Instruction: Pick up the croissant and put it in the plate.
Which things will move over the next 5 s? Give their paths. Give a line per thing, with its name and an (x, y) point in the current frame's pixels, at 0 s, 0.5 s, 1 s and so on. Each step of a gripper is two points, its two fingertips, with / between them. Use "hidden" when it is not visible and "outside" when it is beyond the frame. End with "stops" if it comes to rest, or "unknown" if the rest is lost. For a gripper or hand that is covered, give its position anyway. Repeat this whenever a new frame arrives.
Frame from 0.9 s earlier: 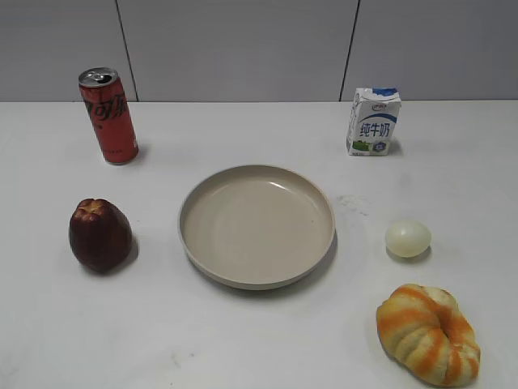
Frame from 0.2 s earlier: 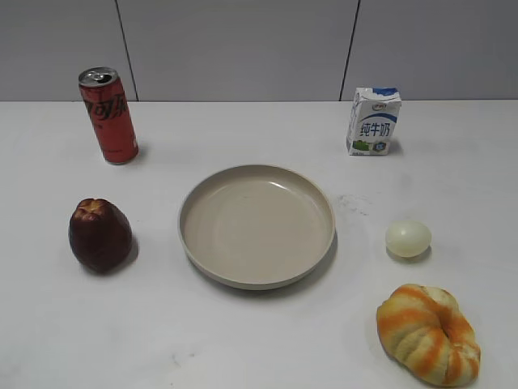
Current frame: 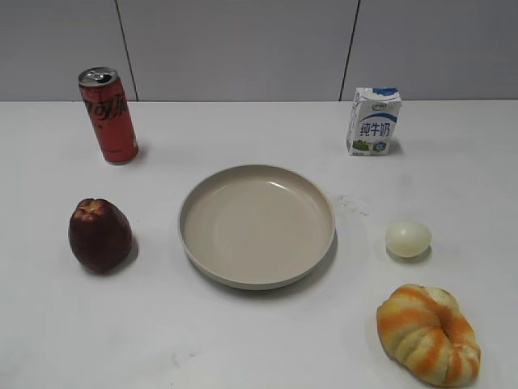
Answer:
orange-striped croissant: (428, 335) (428, 335) (428, 335) (429, 336) (434, 337) (440, 338) (442, 290) (378, 189) (299, 180) (275, 207) (262, 221)
robot's right gripper: outside outside (449, 317)/(495, 306) (396, 312)/(441, 298) (389, 336)/(429, 321) (408, 331)/(427, 323) (419, 286)/(437, 279) (359, 172)/(377, 166) (264, 163)/(278, 156) (252, 202)/(265, 194) (215, 203)/(255, 184)

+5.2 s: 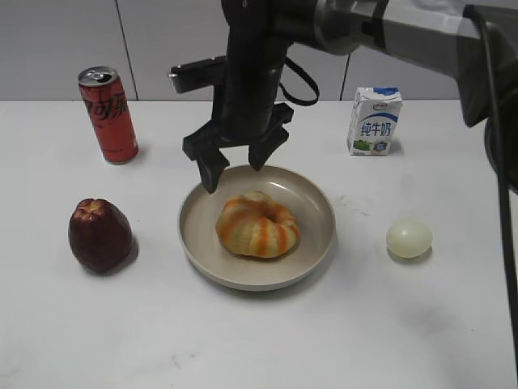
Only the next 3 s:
robot's right gripper: (211, 186)/(251, 168) (315, 77)/(358, 74) (453, 38)/(499, 42) outside outside outside outside

